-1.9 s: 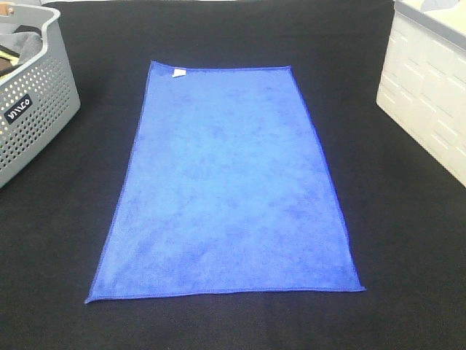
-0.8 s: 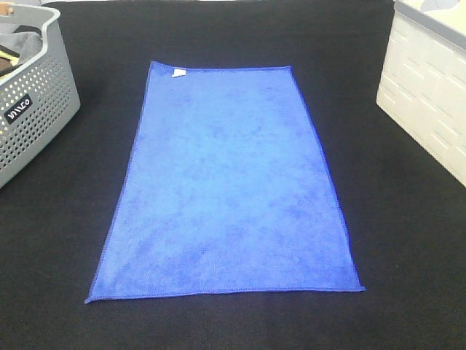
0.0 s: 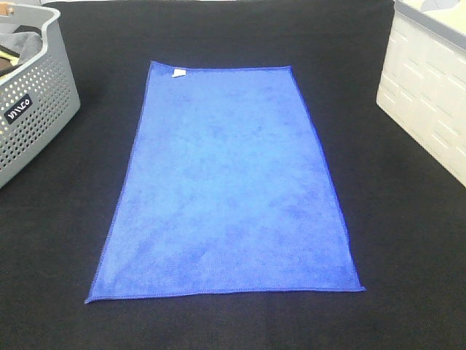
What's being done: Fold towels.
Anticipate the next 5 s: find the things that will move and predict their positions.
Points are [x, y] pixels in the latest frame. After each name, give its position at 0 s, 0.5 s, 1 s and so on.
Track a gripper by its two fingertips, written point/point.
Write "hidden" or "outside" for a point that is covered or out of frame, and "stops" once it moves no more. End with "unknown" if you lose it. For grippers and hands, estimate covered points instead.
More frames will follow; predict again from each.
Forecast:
left gripper: outside outside outside outside outside outside outside outside [52, 223]/[9, 247] [94, 242]/[54, 264] [119, 262]/[80, 278]
right gripper: outside outside outside outside outside outside outside outside [397, 211]/[457, 246] [353, 224]/[412, 257] [331, 229]/[383, 258]

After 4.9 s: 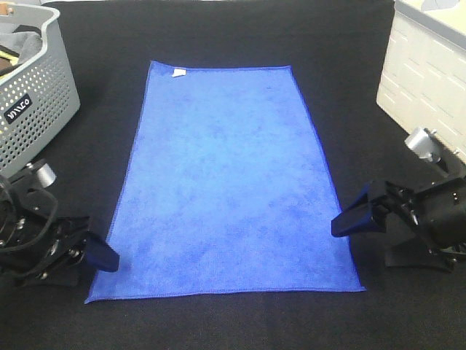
blue towel: [225, 191] [225, 191] [226, 190] [226, 190] [224, 195] [219, 224] [217, 222] [220, 168] [216, 148] [217, 135] [219, 126]
left gripper: [117, 262]/[77, 279] [134, 257]/[101, 271] [145, 255]/[125, 264] [134, 257]/[129, 261] [117, 264]/[114, 267] [88, 310]/[85, 313] [95, 284]/[92, 287] [123, 186]/[120, 189] [134, 118]/[132, 121] [148, 90]/[146, 93] [165, 79]/[163, 82]
right gripper: [333, 228]/[387, 259] [317, 232]/[359, 255] [305, 237]/[334, 252] [322, 249]/[332, 255] [333, 252]/[338, 256] [348, 303]/[353, 307] [344, 281]/[349, 285] [327, 167]/[330, 171] [307, 110]/[310, 113] [299, 91]/[303, 94] [297, 87]/[300, 90]

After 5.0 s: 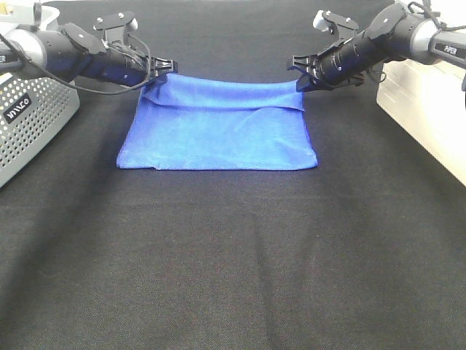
blue towel: [219, 126] [219, 129] [219, 131] [219, 131] [219, 131] [219, 131] [222, 131] [214, 143] [196, 189] [190, 208] [194, 197]
left gripper: [165, 79]/[163, 82] [169, 87]/[144, 93] [167, 98]/[127, 106] [148, 120]/[108, 132] [133, 141]/[94, 156] [150, 145]/[113, 157] [151, 156]/[135, 160] [127, 173]/[124, 175] [85, 232]/[81, 234] [70, 258]/[66, 259] [78, 221]/[75, 223]
right gripper: [297, 87]/[300, 90] [289, 89]/[315, 95] [287, 94]/[324, 105] [299, 114]/[333, 129] [308, 133]/[341, 149] [297, 142]/[326, 154] [299, 150]/[311, 155] [309, 160]/[313, 162] [324, 210]/[328, 213] [328, 237]/[333, 239] [318, 202]/[323, 204]

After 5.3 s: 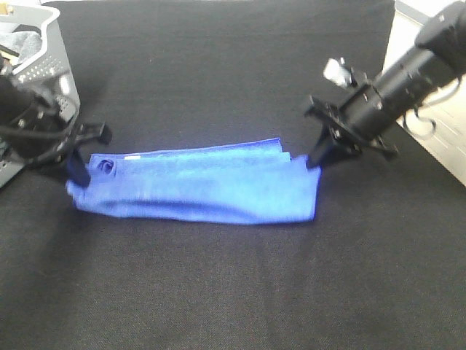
blue towel: [198, 184] [193, 165] [192, 167] [192, 171] [192, 171] [191, 171] [170, 161] [194, 160] [210, 165] stops
left gripper: [87, 182]/[84, 184] [82, 150]/[78, 151] [95, 154]/[72, 160] [109, 161]/[65, 173] [122, 169]/[77, 181] [109, 172]/[97, 176] [88, 123]/[84, 125] [165, 109]/[160, 111] [255, 133]/[227, 139] [235, 101]/[197, 114] [154, 70]/[117, 85]
right gripper: [308, 163]/[312, 166] [295, 133]/[300, 135] [287, 139]/[307, 149] [279, 149]/[314, 166] [277, 151]/[317, 170] [277, 148]/[317, 167] [279, 147]/[319, 166] [282, 126]/[322, 145] [291, 96]/[335, 114] [285, 82]/[329, 104] [183, 96]/[226, 129]

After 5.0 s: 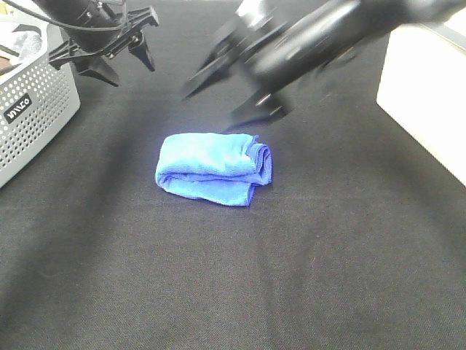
left gripper: [154, 70]/[117, 85] [154, 71]/[117, 86] [151, 73]/[114, 87] [144, 75]/[106, 86] outside outside outside outside outside outside outside
right gripper: [183, 96]/[226, 129] [193, 120]/[227, 154] [213, 130]/[243, 163] [248, 117]/[280, 148] outside outside outside outside outside outside outside

